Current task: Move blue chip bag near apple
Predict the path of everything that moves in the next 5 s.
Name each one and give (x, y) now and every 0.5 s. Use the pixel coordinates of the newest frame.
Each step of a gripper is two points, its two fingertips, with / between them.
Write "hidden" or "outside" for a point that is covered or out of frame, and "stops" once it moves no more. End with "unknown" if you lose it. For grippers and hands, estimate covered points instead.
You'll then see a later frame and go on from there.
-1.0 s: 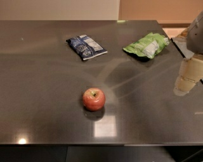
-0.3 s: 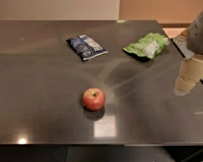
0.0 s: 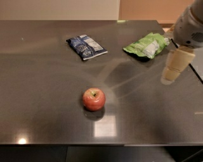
robot gripper: (166, 82)/(165, 35) (144, 65)/(147, 27) (126, 57)/(133, 23) (110, 52)/(119, 21) (97, 48)/(108, 20) (86, 48)/(101, 22) (83, 50)/(98, 26) (82, 53)/(96, 31) (82, 56)/(95, 36) (86, 53)/(92, 42) (89, 49)/(91, 44)

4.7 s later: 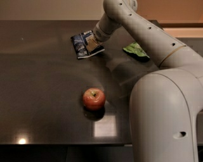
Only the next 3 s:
blue chip bag: (87, 45) (89, 44) (89, 47) (89, 52) (89, 56) (87, 63) (84, 70)
robot gripper: (88, 51)/(91, 44) (90, 47)/(92, 44) (92, 49)/(93, 46) (93, 53)/(93, 50) (94, 57)/(94, 54) (92, 64)/(92, 61) (90, 71)/(90, 68)

